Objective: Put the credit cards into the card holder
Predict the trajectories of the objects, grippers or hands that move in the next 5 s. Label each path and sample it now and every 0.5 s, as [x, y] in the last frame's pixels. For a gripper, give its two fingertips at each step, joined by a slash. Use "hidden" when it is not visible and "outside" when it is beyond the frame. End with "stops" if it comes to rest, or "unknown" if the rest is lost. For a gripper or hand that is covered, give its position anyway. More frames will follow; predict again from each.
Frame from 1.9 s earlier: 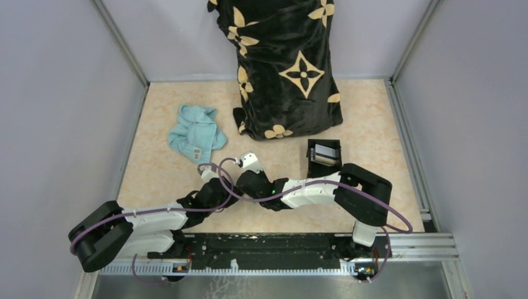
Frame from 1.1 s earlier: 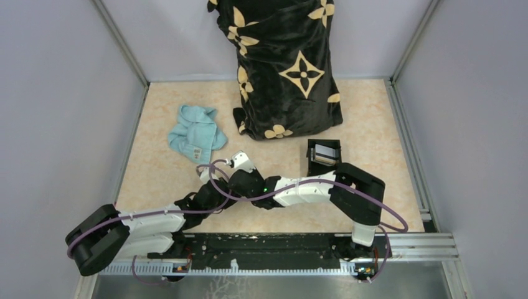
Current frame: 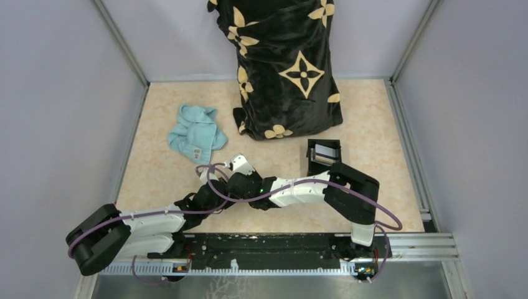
robot's left gripper: [241, 193]/[243, 192] [242, 193]/[243, 192] [242, 193]/[243, 192] [242, 193]/[243, 192] [239, 191]/[241, 190] [235, 179]/[237, 178] [236, 175]/[239, 173] [245, 177]/[248, 176] stops

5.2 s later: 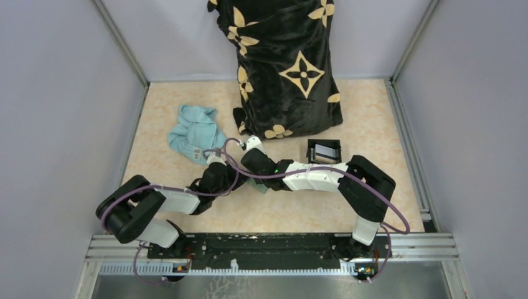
robot's left gripper: [248, 175]/[250, 174] [241, 173]/[244, 171] [243, 195]/[245, 194] [249, 188]/[251, 187] [243, 187]/[245, 186] [236, 187]/[239, 185] [226, 186]/[242, 177] [231, 183]/[240, 179] [236, 179]/[243, 176] [240, 176]/[243, 174] [241, 176]/[244, 174]
robot's right gripper: [258, 171]/[261, 170] [261, 166]/[264, 164] [271, 162]/[272, 162] [267, 168]/[268, 168] [269, 177]/[269, 177] [272, 178]/[272, 178] [265, 164]/[281, 159] [267, 159]/[277, 157] [267, 166]/[274, 165] [262, 164]/[274, 163] [262, 172]/[273, 172]

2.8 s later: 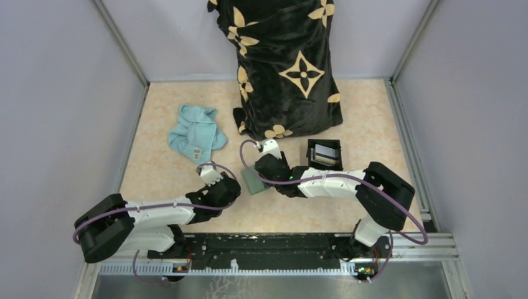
robot's left gripper: [231, 188]/[237, 184] [226, 185]/[242, 177] [235, 180]/[244, 176] [238, 177]/[243, 175] [240, 176]/[244, 174] stops
robot's right gripper: [266, 175]/[279, 170] [270, 156]/[282, 154] [266, 164]/[275, 162] [263, 168]/[273, 165] [263, 169]/[274, 168] [260, 172]/[270, 172] [258, 172]/[268, 173] [265, 174]/[274, 176] [264, 173]/[272, 175] [261, 173]/[268, 175] [260, 173]/[267, 175]

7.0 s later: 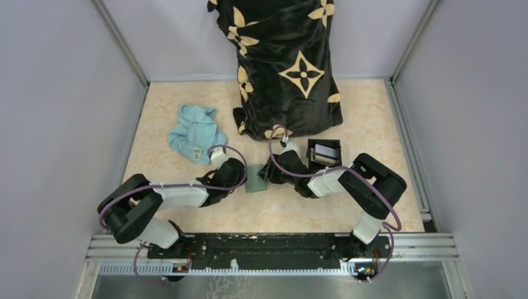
robot's right gripper: [259, 174]/[265, 175] [259, 174]/[265, 175] [259, 175]/[265, 176] [260, 176]/[265, 177] [258, 177]/[263, 178] [256, 181]/[264, 182] [256, 183]/[268, 184] [267, 185]/[278, 187] [261, 184]/[267, 187] stops

